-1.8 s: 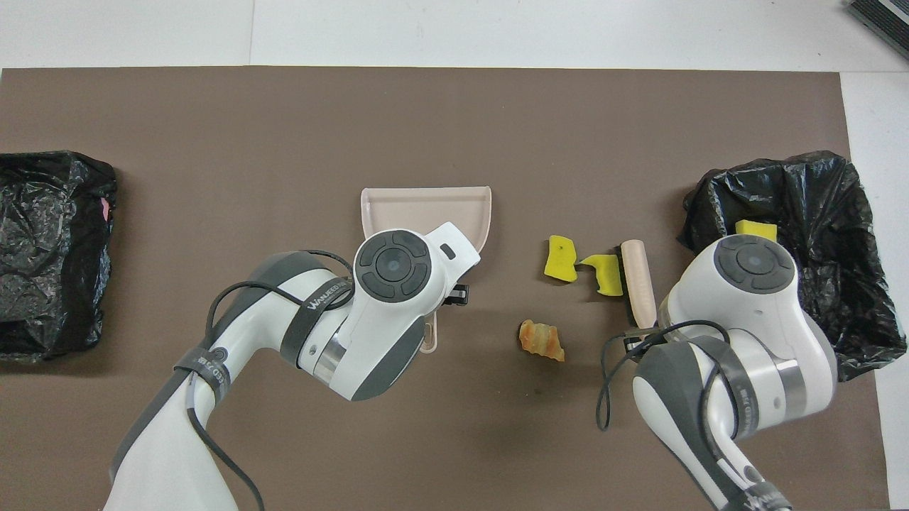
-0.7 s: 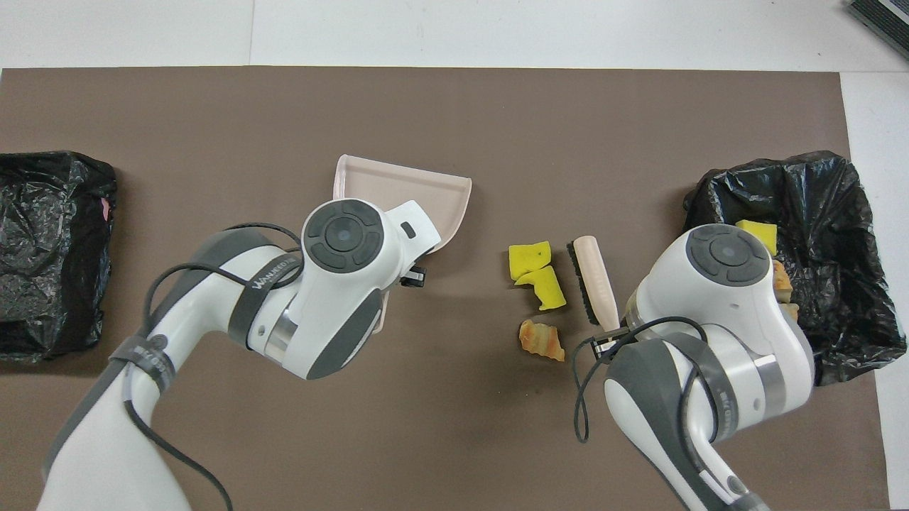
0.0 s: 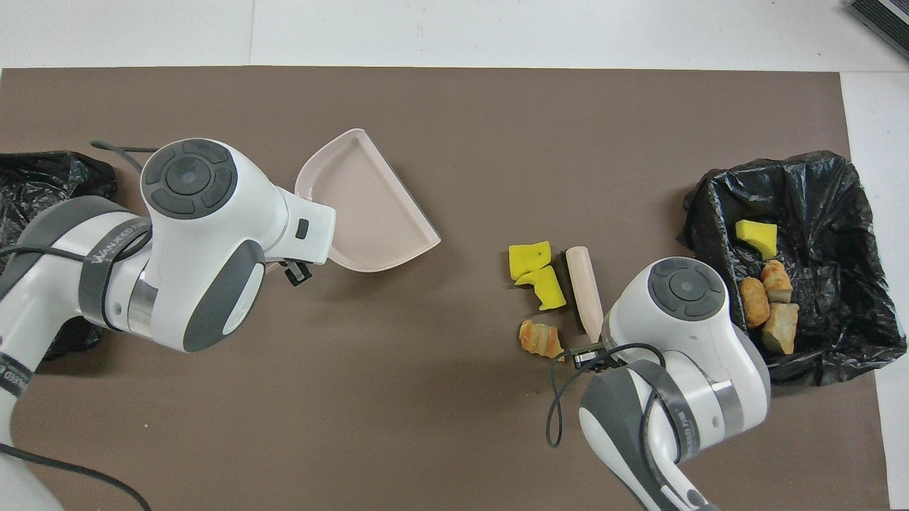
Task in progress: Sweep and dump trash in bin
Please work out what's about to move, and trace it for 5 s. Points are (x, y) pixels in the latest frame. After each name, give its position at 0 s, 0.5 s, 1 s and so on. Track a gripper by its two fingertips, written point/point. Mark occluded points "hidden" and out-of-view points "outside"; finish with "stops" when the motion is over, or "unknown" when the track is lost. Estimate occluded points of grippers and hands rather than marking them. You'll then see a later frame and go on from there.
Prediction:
beige dustpan: (354, 219) (347, 263) (349, 282) (362, 299) (359, 300) (358, 301) (357, 303) (345, 301) stops
beige hand brush: (591, 324) (584, 325) (537, 332) (462, 331) (442, 327) (479, 321) (555, 340) (549, 401) (496, 389) (439, 370) (400, 364)
yellow sponge piece: (530, 260) (530, 260) (496, 263) (432, 256) (420, 247) (416, 246) (420, 254) (411, 254) stops
notched yellow sponge piece: (543, 287) (543, 287) (504, 291) (434, 287) (386, 282) (358, 280) (358, 281) (348, 278) (344, 278) (345, 278) (334, 274)
golden bread piece: (541, 339) (540, 338) (519, 348) hidden hidden hidden (511, 355) (511, 355) (484, 338) (425, 322) (341, 309)
robot's left gripper: (295, 253)/(284, 237) (281, 289)/(276, 271) (286, 304)/(283, 285) (295, 320)/(292, 302) (292, 323)/(290, 305) (293, 322)/(290, 303) (293, 321)/(290, 303) (278, 316)/(277, 297) stops
robot's right gripper: (612, 362)/(597, 365) (601, 365)/(586, 367) (554, 372)/(540, 374) (473, 373)/(459, 373) (418, 360)/(404, 359) (476, 365)/(461, 362) (567, 376)/(551, 373) (555, 458)/(539, 454) (493, 437)/(480, 432) (443, 414)/(429, 412) (389, 415)/(374, 413)

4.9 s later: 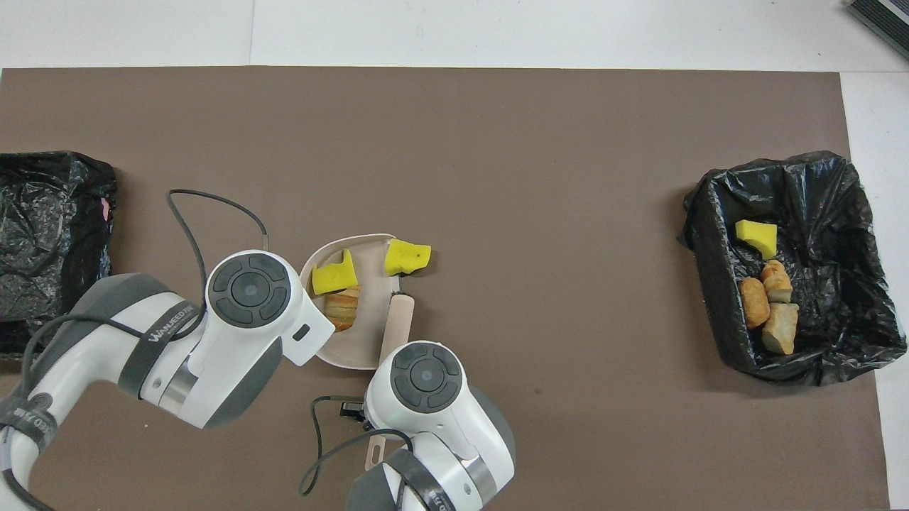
beige dustpan: (338, 302) (338, 302) (338, 302) (338, 302) (334, 301) (309, 294) (230, 291) (123, 262) (25, 237) (0, 247) hidden
beige hand brush: (389, 372) (430, 341) (471, 310) (431, 310) hidden hidden hidden hidden (423, 424) stops
yellow sponge piece: (406, 255) (406, 255) (406, 255) (382, 267) (367, 278) (350, 275) (273, 270) (155, 240) (51, 214) hidden hidden
notched yellow sponge piece: (334, 274) (335, 274) (335, 274) (331, 280) (326, 286) (300, 283) (222, 280) (105, 250) (1, 223) hidden hidden
golden bread piece: (341, 309) (342, 309) (342, 308) (339, 316) (334, 321) (309, 315) (231, 312) (116, 288) (14, 265) hidden hidden
robot's left gripper: (273, 313)/(273, 294) (274, 311)/(274, 293) (274, 312)/(274, 293) (274, 313)/(274, 294) (274, 312)/(274, 294) (243, 299)/(244, 281) (152, 296)/(154, 276) outside outside outside outside
robot's right gripper: (390, 419)/(375, 417) (434, 398)/(419, 397) (486, 353)/(471, 354) (462, 341)/(449, 347) (460, 350)/(448, 359) (511, 342)/(497, 349) (485, 405)/(469, 407) (439, 461)/(424, 462) (445, 463)/(409, 466) (487, 385)/(427, 392) (581, 299)/(521, 324)

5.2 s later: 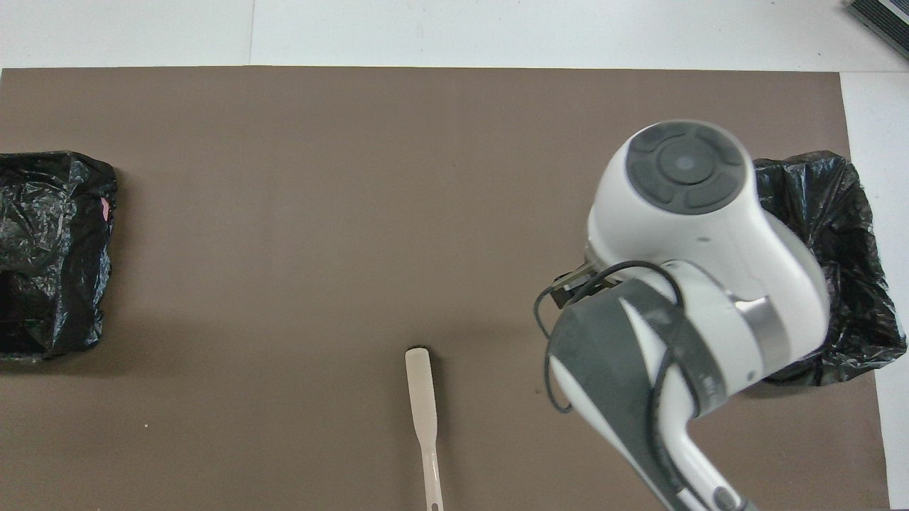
beige dustpan: hidden hidden hidden hidden hidden (14, 229) (99, 215) (249, 207) (351, 205) (409, 205) (421, 223)
robot's left gripper: outside outside outside outside outside outside outside (193, 247)/(179, 233) (334, 260)/(316, 255) (415, 263)/(396, 262) (426, 274)/(408, 273)
robot's right gripper: (633, 263)/(574, 293) (746, 215)/(680, 245) (849, 207)/(775, 218) (887, 221)/(805, 220) (872, 224)/(793, 223) (860, 242)/(784, 242) stops

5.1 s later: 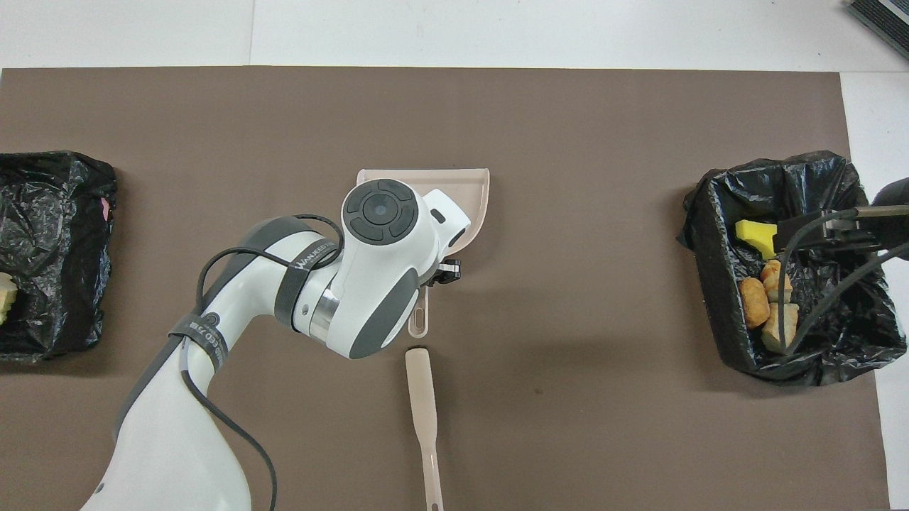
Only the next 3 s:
robot's left gripper: (429, 277)/(411, 276) (435, 284)/(403, 283) (397, 272)/(337, 273) (248, 269)/(176, 265) (84, 286)/outside (28, 273)/outside (29, 264)/outside

